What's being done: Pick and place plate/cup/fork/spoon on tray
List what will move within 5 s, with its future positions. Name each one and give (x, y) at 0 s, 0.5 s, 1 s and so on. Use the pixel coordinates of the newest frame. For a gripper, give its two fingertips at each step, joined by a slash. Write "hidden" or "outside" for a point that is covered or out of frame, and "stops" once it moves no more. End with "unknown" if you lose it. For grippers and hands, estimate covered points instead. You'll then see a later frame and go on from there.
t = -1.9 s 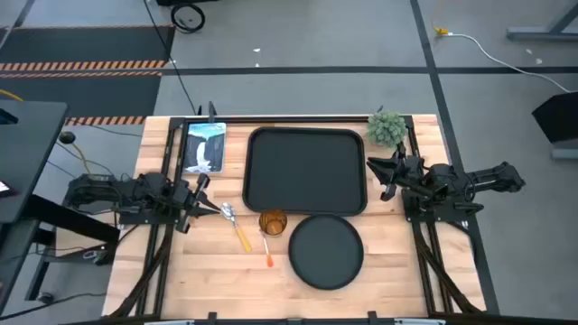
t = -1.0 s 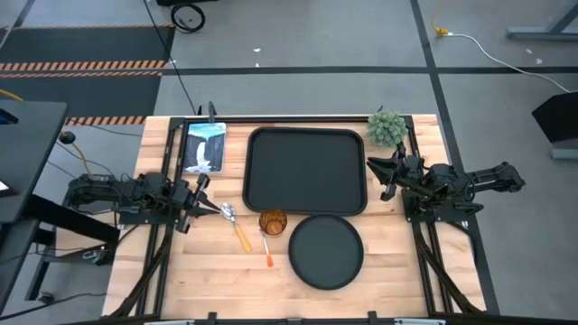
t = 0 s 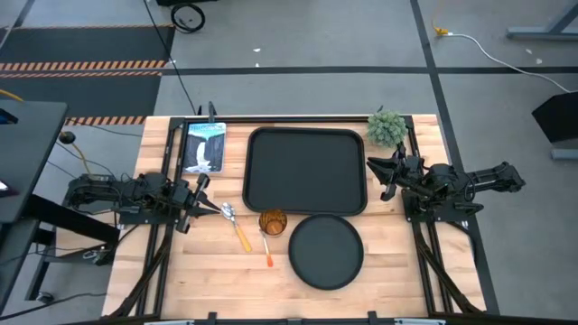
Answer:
robot's left gripper: (221, 211)/(219, 213) (219, 205)/(218, 208) (218, 199)/(218, 202) (217, 187)/(216, 190) (225, 192)/(224, 201) (225, 195)/(224, 202) (242, 197)/(242, 206) (269, 197)/(270, 206) (277, 202)/(279, 212) (276, 207)/(277, 215) (275, 211)/(275, 211)

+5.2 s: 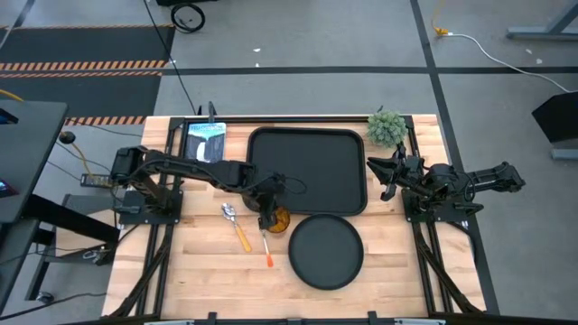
amber cup: (276, 219) (304, 173) (322, 147) (333, 143) (332, 144) (334, 143) (336, 142) (341, 141) stops
robot's left gripper: (277, 206)/(277, 207) (301, 158)/(301, 158) (319, 135)/(320, 135) (329, 130)/(329, 130) (327, 131)/(328, 133) (330, 122)/(333, 130) (314, 138)/(316, 144) (329, 142)/(331, 149) (328, 146)/(330, 153) (310, 188)/(311, 195) (306, 221)/(304, 229)

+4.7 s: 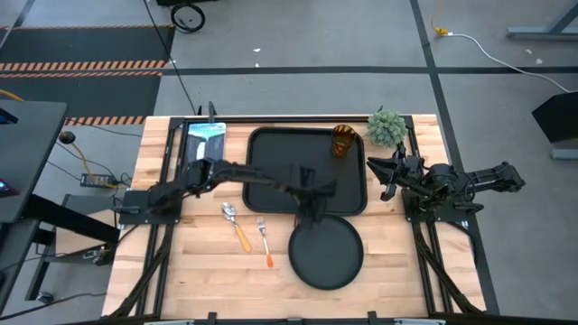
robot's left gripper: (311, 204)/(310, 212) (301, 228)/(299, 236) (284, 236)/(282, 244) (287, 244)/(285, 253) (293, 239)/(291, 247) (287, 243)/(285, 251) (294, 225)/(298, 232) (293, 223)/(300, 232) (292, 226)/(297, 233) (293, 230)/(297, 236) (295, 231)/(296, 232)

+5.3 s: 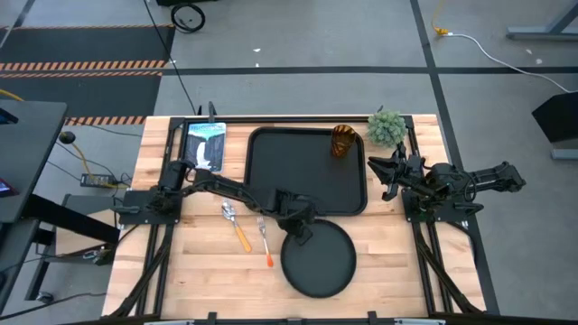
round black plate: (318, 258) (323, 236) (324, 218) (322, 200) (319, 190) (316, 179) stops
robot's left gripper: (297, 228)/(297, 228) (300, 208)/(300, 209) (298, 193)/(298, 193) (295, 180)/(295, 180) (290, 166)/(291, 166) (289, 155)/(289, 155) (290, 157)/(290, 157) (291, 158)/(291, 158) (286, 158)/(292, 161) (268, 177)/(273, 182) (268, 202)/(272, 208)

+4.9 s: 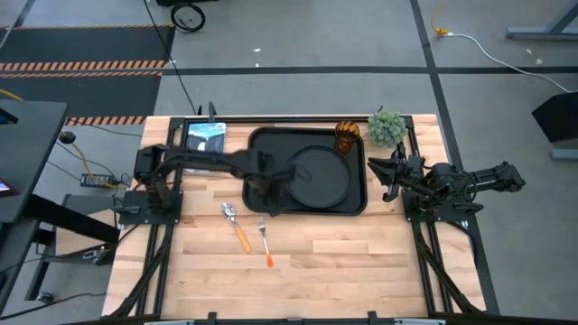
orange-handled fork: (266, 241) (266, 241) hidden hidden hidden (266, 241) (266, 241) (267, 242) (263, 244) (265, 218) (269, 184)
robot's left gripper: (268, 195)/(272, 202) (267, 212)/(272, 219) (259, 228)/(263, 233) (256, 235)/(260, 237) (260, 241)/(269, 243) (259, 239)/(267, 241) (261, 237)/(269, 239) (264, 241)/(268, 242) (265, 243)/(265, 243) (266, 216)/(267, 216) (273, 168)/(274, 168)

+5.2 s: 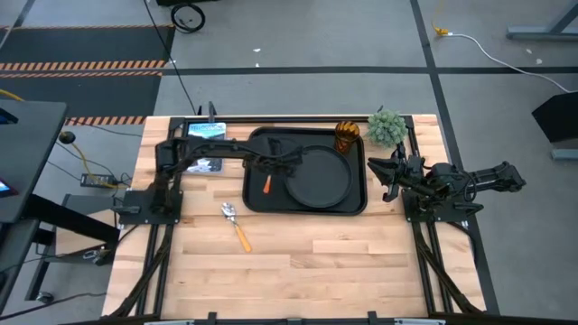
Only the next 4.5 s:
robot's left gripper: (273, 168)/(274, 169) (275, 174)/(276, 174) (276, 175)/(277, 175) (273, 173)/(278, 174) (269, 196)/(275, 198) (246, 214)/(250, 214) (238, 223)/(238, 223) (233, 226)/(240, 224) (234, 230)/(242, 228) (234, 233)/(236, 232)

